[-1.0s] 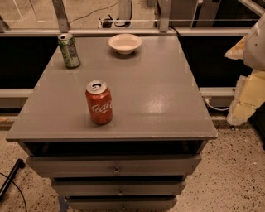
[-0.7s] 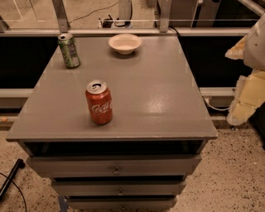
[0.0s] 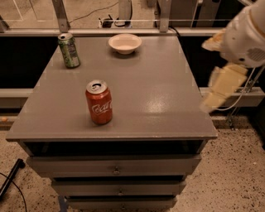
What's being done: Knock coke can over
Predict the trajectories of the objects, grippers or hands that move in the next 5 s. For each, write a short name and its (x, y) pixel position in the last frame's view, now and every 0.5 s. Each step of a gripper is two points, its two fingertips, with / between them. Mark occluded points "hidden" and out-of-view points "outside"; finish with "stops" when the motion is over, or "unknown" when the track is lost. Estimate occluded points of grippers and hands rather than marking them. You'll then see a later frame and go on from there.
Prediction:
red coke can: (99, 103) (99, 103) (99, 103) (99, 103) (99, 103) (99, 103) (99, 103) (99, 103) (98, 103) (96, 102) (95, 93)
robot gripper: (203, 109)/(203, 45) (175, 101)/(177, 42) (146, 94)/(151, 40) (125, 94)/(132, 44) (116, 108)/(126, 60) (107, 121)/(119, 73) (97, 128)/(112, 77) (92, 126)/(106, 82) (89, 115)/(99, 92) (87, 111)/(95, 93) (87, 102)/(94, 85)

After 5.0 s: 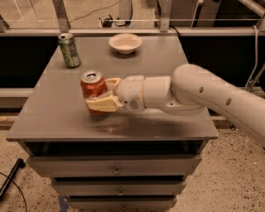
red coke can: (95, 93) (98, 72) (105, 55) (114, 50) (127, 61) (138, 79) (141, 100) (141, 102) (139, 99) (139, 101) (139, 102)
robot gripper: (87, 102)/(94, 85) (91, 82)/(96, 66) (100, 67)/(101, 51) (111, 61)/(111, 47) (126, 72)/(126, 58) (139, 89)/(138, 74) (143, 111)/(142, 95) (142, 115)/(141, 92) (143, 120)/(140, 82) (145, 116)/(139, 76) (152, 106)/(133, 59)

